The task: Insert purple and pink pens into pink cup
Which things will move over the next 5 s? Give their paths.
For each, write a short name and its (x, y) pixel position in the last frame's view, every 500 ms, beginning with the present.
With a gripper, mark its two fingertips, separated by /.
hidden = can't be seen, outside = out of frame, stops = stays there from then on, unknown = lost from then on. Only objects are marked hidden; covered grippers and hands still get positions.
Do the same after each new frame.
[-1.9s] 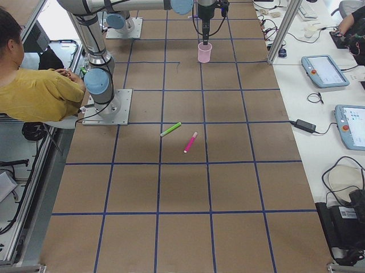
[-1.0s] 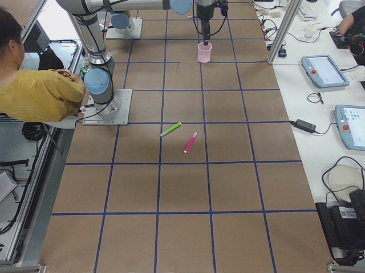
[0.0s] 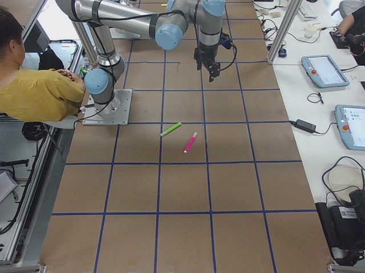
pink pen: (190, 142) (190, 142) (190, 142) (190, 142) (190, 142) (190, 142) (190, 142) (190, 142) (190, 141) (190, 141) (194, 118)
purple pen: hidden hidden (194, 16) (194, 16) (194, 16) (195, 14) (196, 11) (197, 8) (198, 7) (198, 6) hidden
left gripper: (211, 81)/(199, 69) (207, 105)/(194, 95) (203, 128)/(189, 120) (199, 141)/(187, 134) (196, 143)/(187, 137) (195, 143)/(187, 138) (194, 143)/(188, 139) (193, 142)/(189, 140) (193, 141)/(189, 140) (193, 141)/(189, 139) (196, 119)/(192, 117)
right gripper: outside outside (202, 16)/(200, 13) (202, 17)/(200, 14) (201, 17)/(200, 15) (202, 15)/(201, 12) (203, 12)/(202, 10) (204, 9)/(203, 7) (205, 8)/(204, 5) (205, 6)/(204, 4) outside

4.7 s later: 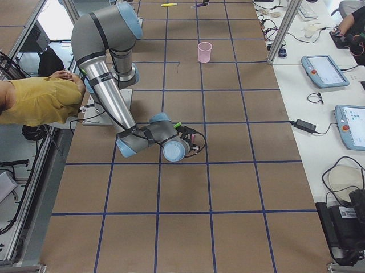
pink pen: (190, 140) (196, 105) (201, 69) (204, 51) (203, 50) (203, 48) (203, 48) (203, 50) stops
purple pen: (198, 5) hidden hidden hidden hidden hidden hidden hidden hidden hidden (212, 30)
left gripper: (193, 140)/(189, 139) (198, 105)/(194, 104) (203, 70)/(199, 69) (206, 51)/(201, 51) (206, 48)/(202, 47) (205, 44)/(202, 44) (207, 42)/(202, 42) (211, 40)/(204, 41) (214, 39)/(205, 41) (211, 43)/(203, 42) (208, 47)/(202, 44)
right gripper: (205, 6)/(204, 3) outside outside outside outside outside outside outside outside outside (218, 26)/(215, 26)

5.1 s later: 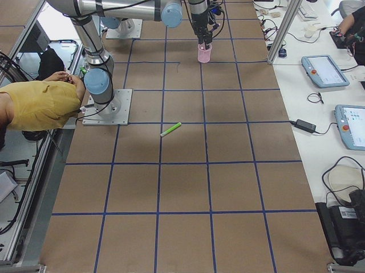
purple pen: (212, 30) (212, 34) (211, 38) (210, 40) (208, 42) (207, 47) stops
left gripper: (207, 48)/(201, 44) (198, 46)/(197, 41) (193, 44)/(194, 39) (195, 44)/(195, 39) stops
right gripper: (218, 26)/(215, 26) (218, 30)/(215, 29) (217, 34)/(214, 33) (215, 37)/(212, 36) (213, 39)/(210, 38) (212, 40)/(208, 36) (215, 33)/(211, 29) outside outside outside outside

